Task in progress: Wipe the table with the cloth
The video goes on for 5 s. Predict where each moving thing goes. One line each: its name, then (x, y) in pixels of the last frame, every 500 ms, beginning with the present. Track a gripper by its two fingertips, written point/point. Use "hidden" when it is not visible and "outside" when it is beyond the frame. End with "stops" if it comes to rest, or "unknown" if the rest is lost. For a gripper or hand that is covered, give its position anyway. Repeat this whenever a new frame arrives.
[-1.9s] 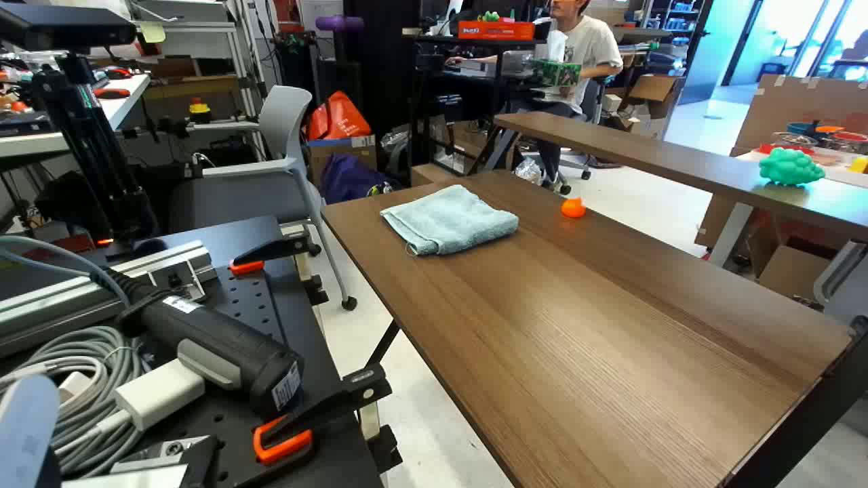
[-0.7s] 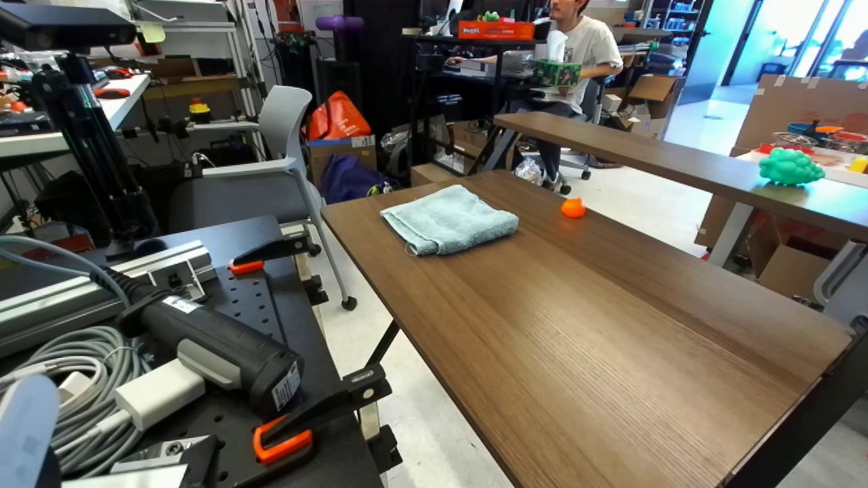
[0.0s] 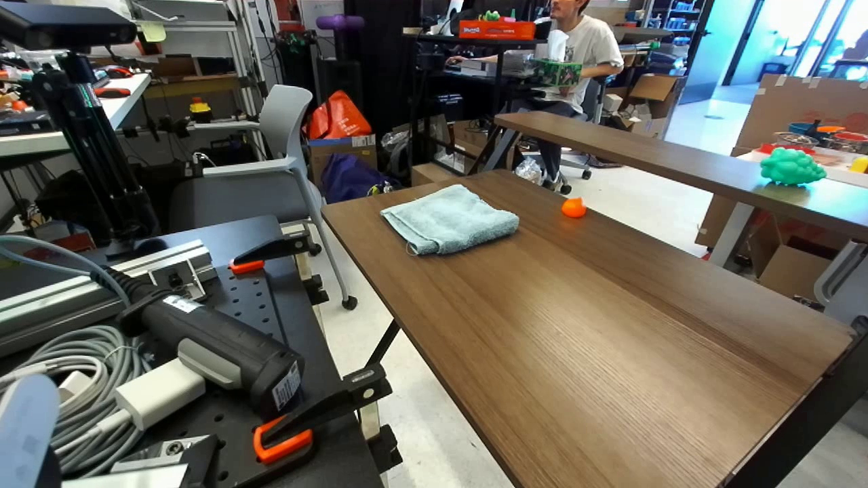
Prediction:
light blue cloth: (449, 221) (449, 221) (449, 221) (449, 221) (449, 221) (449, 221) (449, 221) (449, 221) (449, 221) (452, 224) (480, 238)
gripper: outside outside outside (407, 111)/(443, 72) (402, 132)/(437, 96) (419, 161)/(456, 134) (418, 189)/(453, 172) (426, 194)/(463, 177) (437, 223)/(475, 212) (432, 226)/(469, 217) (457, 246)/(500, 244)

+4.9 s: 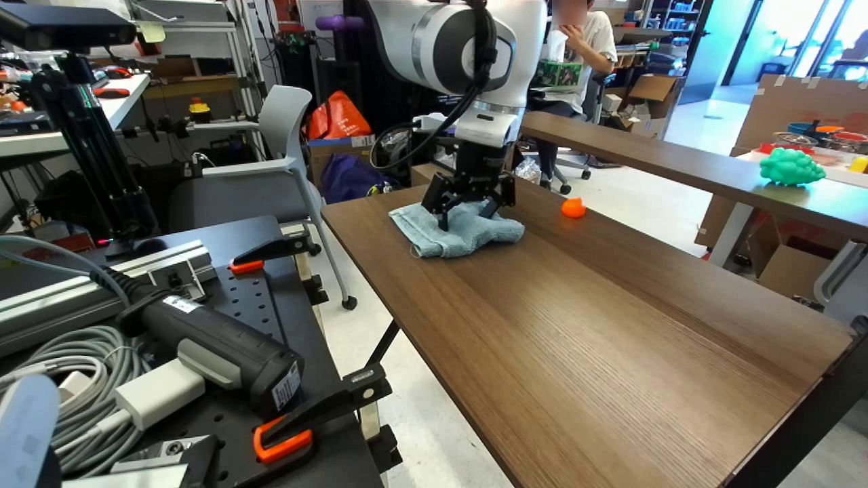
light blue cloth: (454, 226) (551, 270) (628, 303) (663, 313) (718, 338) (695, 339) (656, 338) (647, 340) stops
gripper: (443, 235)/(484, 230) (516, 276)/(570, 280) (598, 318)/(672, 331) (612, 314)/(688, 326) (682, 349)/(780, 376) (656, 341)/(745, 355) (606, 336)/(685, 334) (586, 353)/(669, 347) (572, 316)/(645, 314) (564, 325)/(632, 330) (564, 325)/(632, 330)

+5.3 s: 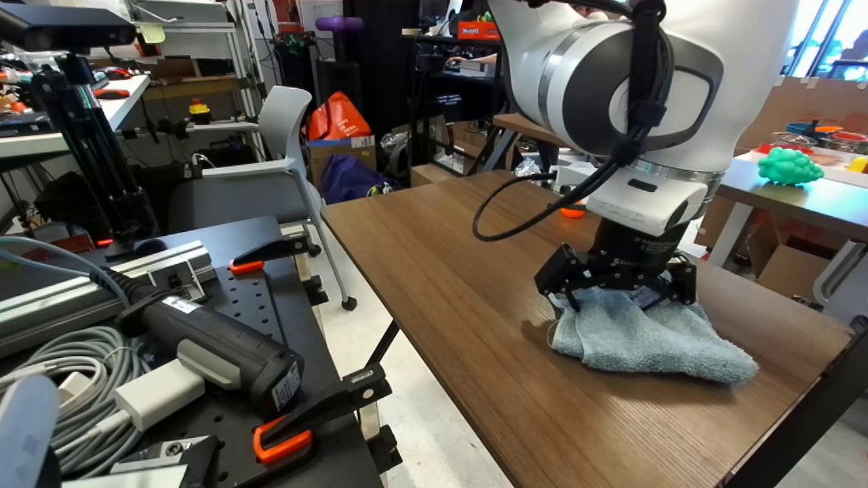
light blue cloth: (642, 333) (605, 319) (550, 310) (512, 312) (553, 363) (593, 396) (600, 356) (587, 286) (580, 273) (577, 275) (559, 273)
gripper: (563, 322)/(630, 327) (533, 321)/(593, 317) (465, 309)/(514, 294) (446, 316)/(496, 306) (477, 352)/(542, 353) (509, 378)/(588, 400) (526, 337)/(597, 365) (525, 268)/(581, 280) (540, 264)/(596, 268) (544, 274)/(601, 278) (477, 280)/(529, 273)

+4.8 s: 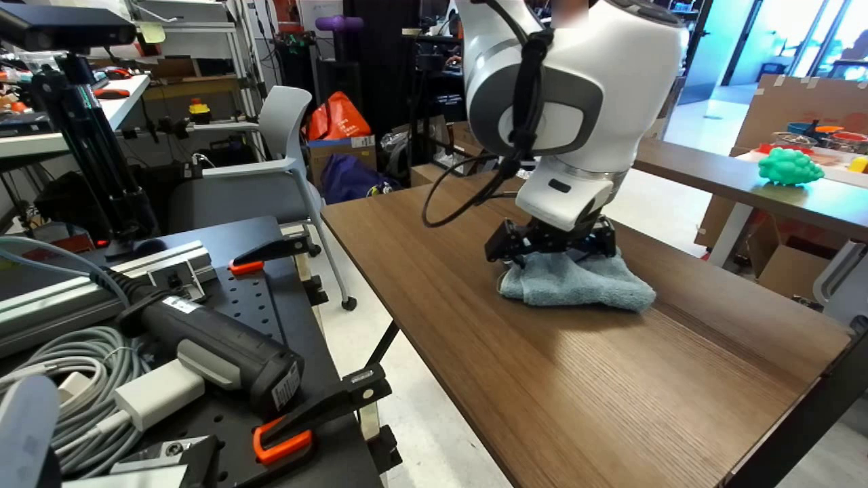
light blue cloth: (575, 277) (535, 269) (495, 261) (480, 259) (443, 241) (416, 224) (439, 218) (477, 216) (490, 211) (491, 201) (477, 198)
gripper: (510, 277)/(565, 275) (443, 279)/(492, 268) (435, 271)/(481, 258) (436, 270)/(482, 261) (404, 252)/(442, 243) (366, 235)/(397, 224) (408, 231)/(442, 222) (428, 227)/(463, 217) (454, 230)/(494, 222) (454, 200)/(491, 194) (441, 199)/(477, 197)

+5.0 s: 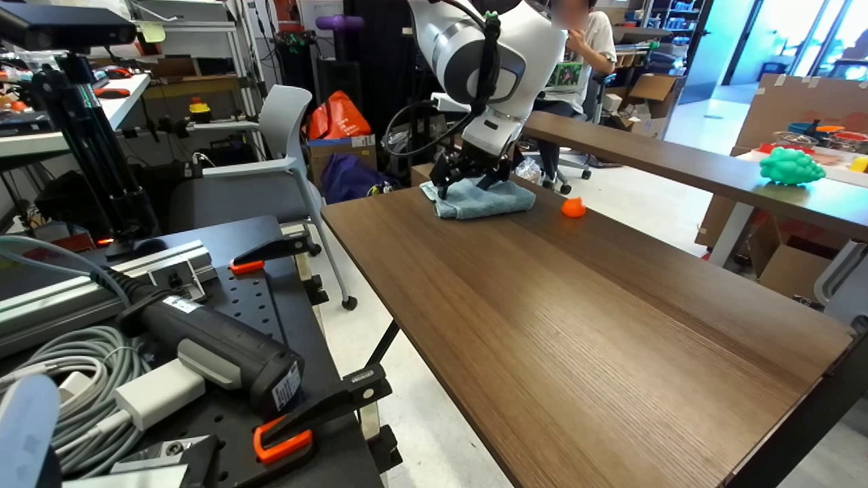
light blue cloth: (477, 198) (493, 220) (495, 248) (514, 269) (580, 307) (661, 352) (660, 349) (635, 344) (563, 307) (491, 270) (426, 241)
gripper: (441, 199)/(477, 197) (449, 224)/(488, 214) (443, 254)/(493, 243) (444, 257)/(496, 250) (512, 300)/(575, 306) (585, 325)/(662, 350) (578, 326)/(655, 340) (549, 343)/(622, 328) (484, 343)/(546, 309) (433, 291)/(479, 265) (380, 250)/(417, 237)

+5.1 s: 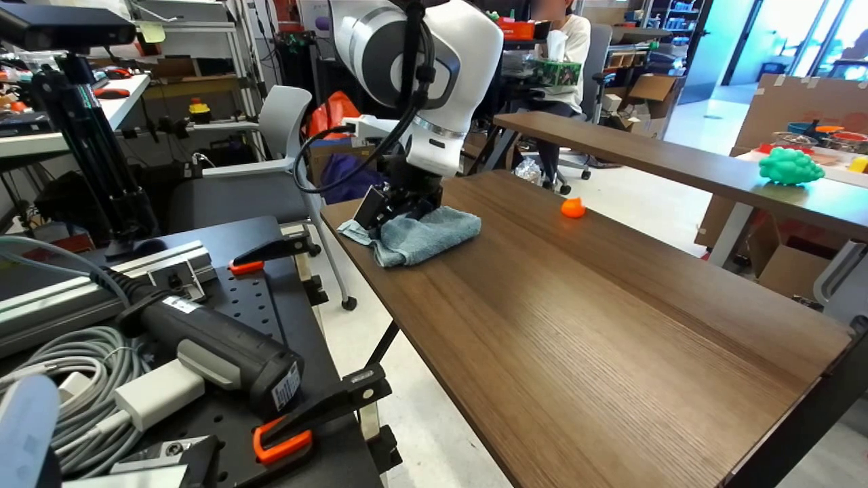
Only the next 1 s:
light blue cloth: (412, 236) (421, 231) (475, 244)
gripper: (371, 244)/(406, 234) (387, 228)/(420, 229) (436, 236)/(471, 242)

